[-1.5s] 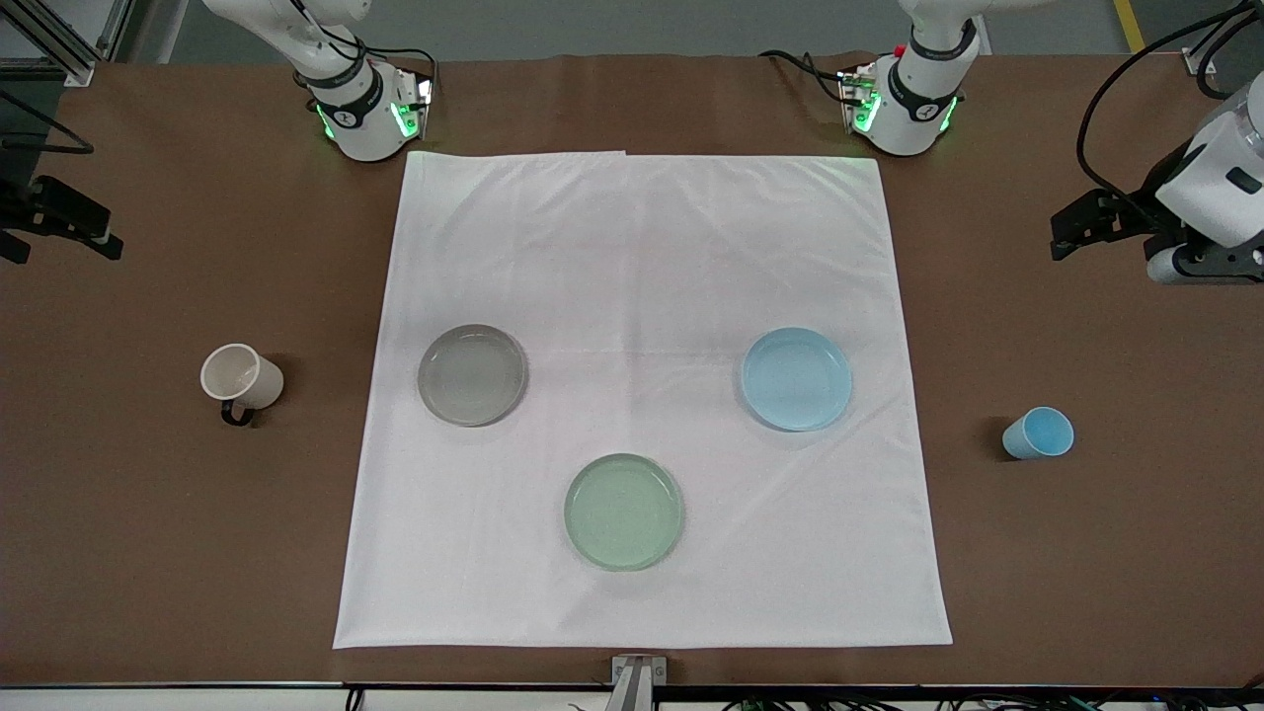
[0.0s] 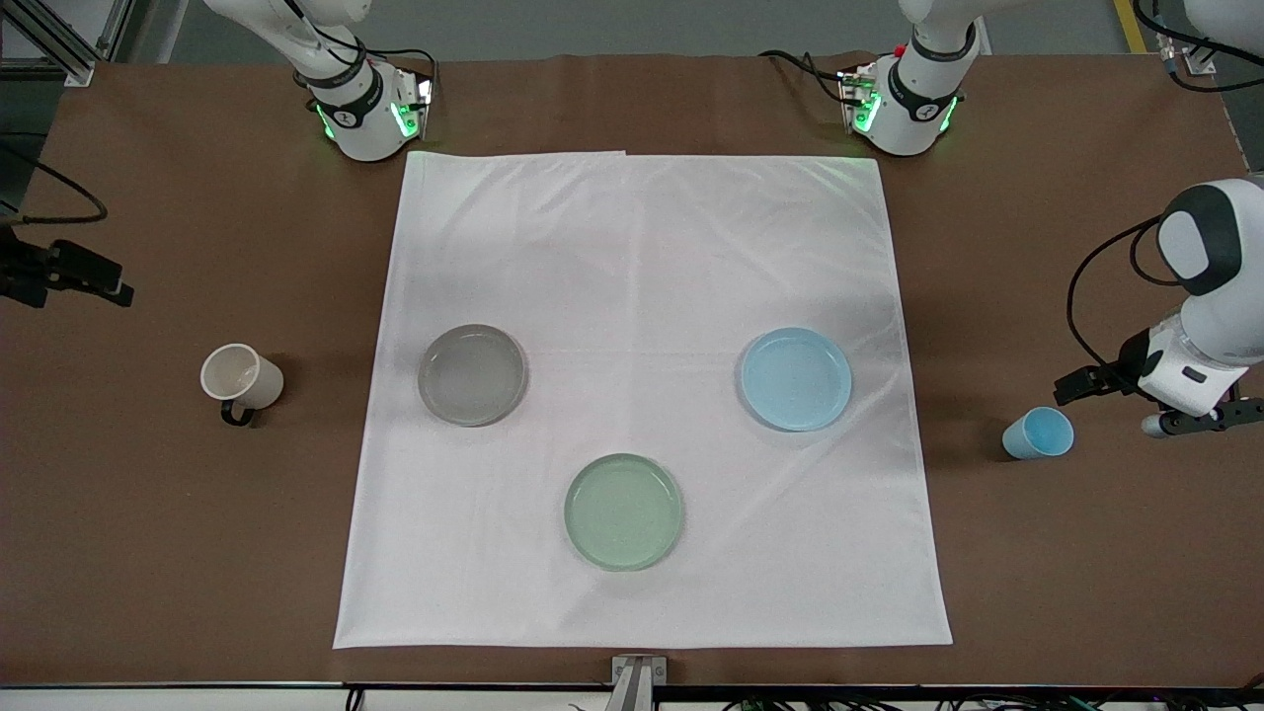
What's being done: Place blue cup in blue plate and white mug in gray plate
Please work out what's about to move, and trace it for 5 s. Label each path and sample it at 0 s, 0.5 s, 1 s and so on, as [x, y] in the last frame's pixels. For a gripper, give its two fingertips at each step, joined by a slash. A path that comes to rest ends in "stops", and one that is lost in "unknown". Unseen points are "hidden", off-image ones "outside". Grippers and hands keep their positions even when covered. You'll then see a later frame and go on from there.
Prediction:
white mug with black handle: [241, 381] [241, 381] [241, 381] [241, 381] [241, 381] [239, 379] [238, 378] [289, 366] [366, 350] [437, 348] [470, 353]
blue cup: [1039, 433] [1039, 433] [1039, 433] [1039, 433] [1041, 438] [967, 410] [893, 382] [845, 361] [810, 342] [787, 329] [774, 327]
robot's left gripper: [1060, 401]/[1120, 391] [1051, 414]/[1098, 407] [1042, 433]/[1078, 427] [1054, 436]/[1078, 433] [1063, 439]/[1065, 439] [992, 409]/[994, 408] [909, 381]/[911, 380] [840, 347]/[843, 346] [818, 333]/[820, 332] [803, 325]/[805, 325] [789, 320]/[791, 320]
robot's right gripper: [47, 300]/[128, 298] [133, 400]/[195, 403] [188, 431]/[242, 429] [205, 424]/[251, 420] [215, 419]/[244, 417] [220, 419]/[240, 418] [225, 419]/[235, 418] [228, 405]/[239, 404] [354, 387]/[366, 386] [434, 394]/[446, 393] [465, 392]/[476, 392]

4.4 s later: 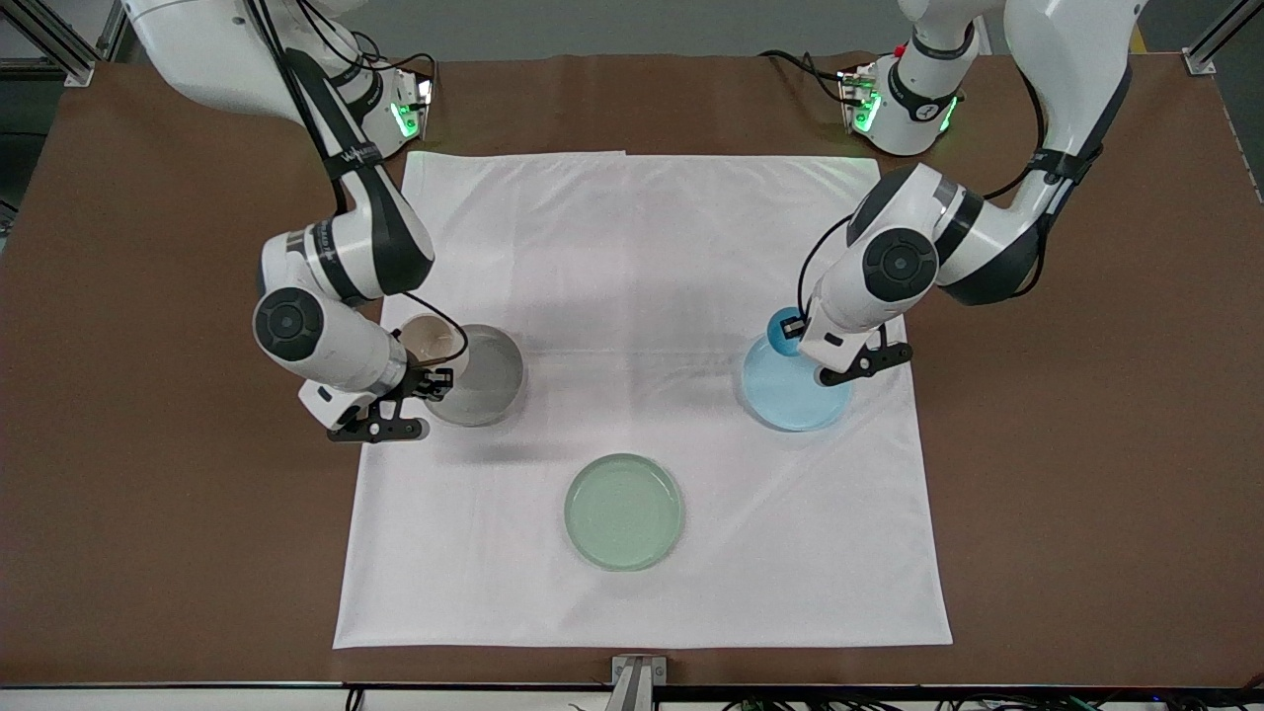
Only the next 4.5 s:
white mug with black handle: [431, 348] [469, 351] stops
robot's left gripper: [807, 327]/[810, 327] [790, 320]/[793, 319] [798, 339]/[801, 338] [791, 361]/[822, 353] [837, 378]/[898, 355] [989, 374]/[1067, 354] [1055, 298]/[1143, 289] [1075, 250]/[1163, 247] [1083, 225]/[1170, 221] [1068, 214]/[1153, 213]
robot's right gripper: [424, 393]/[436, 392] [464, 392]/[475, 392] [463, 399]/[474, 399] [462, 402]/[473, 402] [402, 364]/[452, 366] [215, 260]/[280, 265] [138, 261]/[208, 263] [60, 260]/[141, 262] [42, 267]/[125, 270] [39, 267]/[122, 270]

